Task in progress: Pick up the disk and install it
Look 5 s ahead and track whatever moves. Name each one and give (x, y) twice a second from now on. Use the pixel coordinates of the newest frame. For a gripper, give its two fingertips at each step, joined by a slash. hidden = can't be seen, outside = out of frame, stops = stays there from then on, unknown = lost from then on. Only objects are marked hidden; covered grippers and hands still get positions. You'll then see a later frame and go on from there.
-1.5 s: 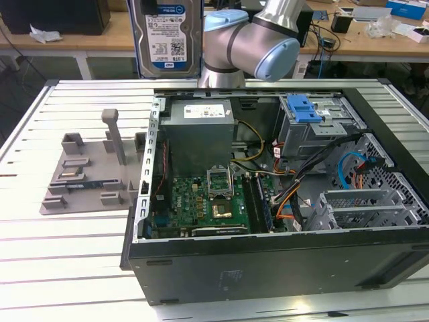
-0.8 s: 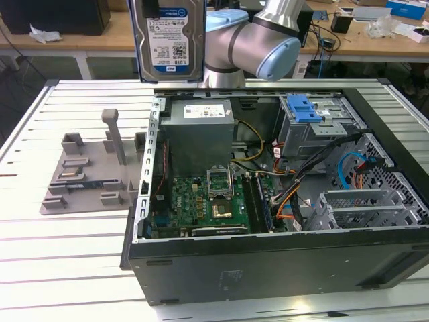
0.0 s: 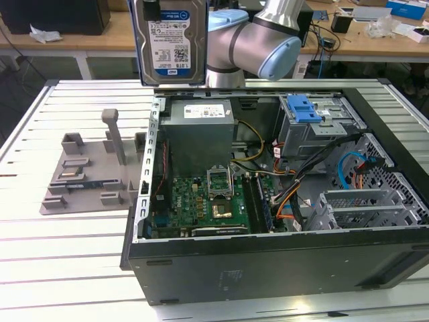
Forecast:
hard disk in blue caddy: (171, 35) (172, 37) (173, 39) (176, 45) (179, 52) (181, 56) (182, 60) (182, 64) (183, 69) (183, 76) (183, 83)
black two-finger gripper: (152, 19)/(153, 13) (153, 21)/(154, 15) (154, 23)/(155, 17) (157, 30)/(158, 24) (160, 38)/(161, 31) (161, 42)/(162, 36) (161, 46)/(163, 39) (162, 50)/(163, 43) (162, 56)/(163, 48) (162, 63)/(163, 56) (161, 71)/(162, 63)

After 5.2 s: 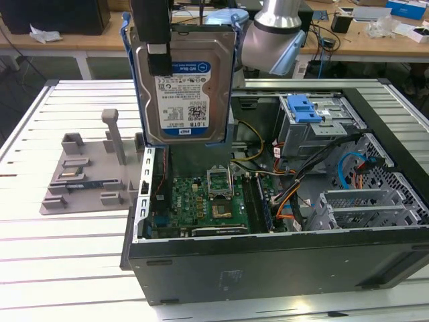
hard disk in blue caddy: (183, 85) (192, 88) (201, 89) (209, 91) (218, 92) (226, 93) (234, 95) (242, 96) (250, 98) (257, 100) (266, 105)
black two-finger gripper: (161, 74)/(162, 66) (170, 77)/(172, 68) (180, 79)/(181, 70) (188, 80)/(189, 71) (197, 81)/(198, 73) (206, 83)/(206, 74) (215, 85)/(214, 76) (223, 86)/(222, 77) (231, 88)/(230, 79) (240, 90)/(238, 80) (249, 96)/(248, 86)

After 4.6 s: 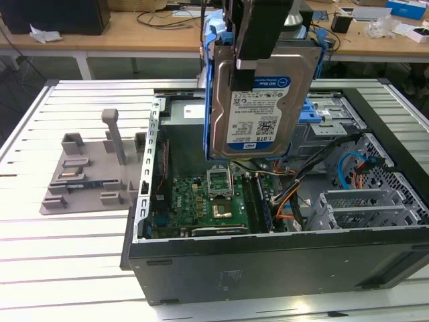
hard disk in blue caddy: (259, 100) (268, 106) (277, 113) (286, 119) (291, 126) (295, 131) (300, 138) (304, 144) (307, 149) (311, 153) (315, 157)
black two-finger gripper: (241, 90)/(240, 80) (251, 98)/(250, 88) (261, 105)/(259, 95) (271, 113)/(269, 102) (275, 120)/(273, 109) (279, 126)/(276, 114) (284, 134)/(281, 121) (287, 140)/(284, 128) (290, 146)/(286, 133) (294, 151)/(291, 138) (299, 155)/(295, 142)

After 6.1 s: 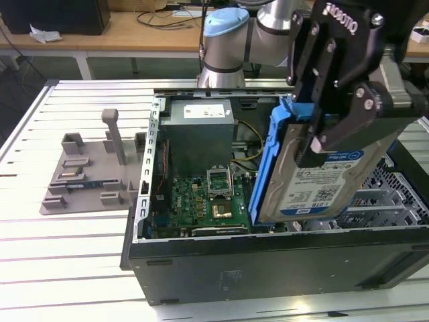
hard disk in blue caddy: (325, 166) (335, 164) (345, 161) (353, 160) (361, 160) (367, 160) (374, 160) (379, 161) (384, 162) (388, 160) (391, 157)
black two-finger gripper: (309, 166)/(305, 152) (322, 163)/(317, 150) (335, 161)/(330, 148) (346, 160)/(340, 147) (355, 160)/(348, 147) (363, 160)/(355, 147) (369, 161)/(362, 147) (375, 162)/(367, 148) (380, 163)/(372, 150) (385, 160)/(377, 147) (390, 157)/(381, 144)

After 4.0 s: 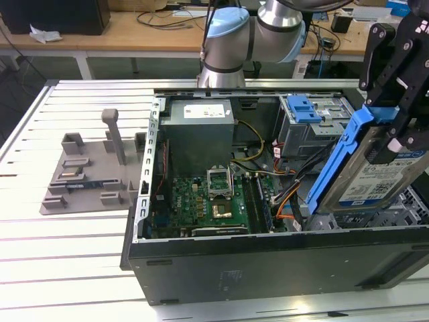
hard disk in blue caddy: (384, 162) (388, 160) (391, 157) (395, 154) (398, 151) (398, 153) (396, 157) (394, 161) (391, 166) (385, 173) (382, 177)
black two-finger gripper: (380, 163)/(372, 150) (385, 160)/(377, 147) (390, 157)/(381, 144) (395, 154)/(386, 141) (400, 151)/(391, 139) (400, 152)/(392, 140) (399, 155)/(390, 143) (397, 159)/(388, 147) (394, 163)/(386, 151) (389, 170)/(380, 158) (386, 174)/(377, 162)

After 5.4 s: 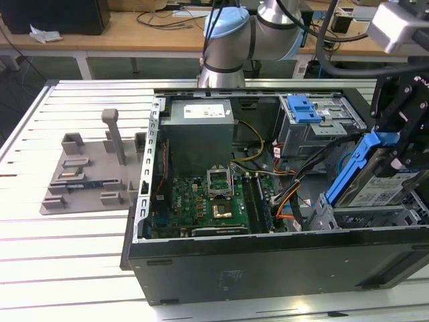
hard disk in blue caddy: (379, 180) (376, 184) (374, 187) (370, 192) (356, 209) (351, 216) stops
black two-finger gripper: (383, 176)/(375, 164) (380, 181)/(372, 169) (378, 185)/(370, 172) (377, 187)/(368, 174) (377, 187)/(366, 170) (406, 216)/(369, 176) (406, 216)/(369, 176) (407, 216)/(370, 175) (410, 215)/(373, 174) (420, 211)/(382, 171) (426, 209)/(388, 169)

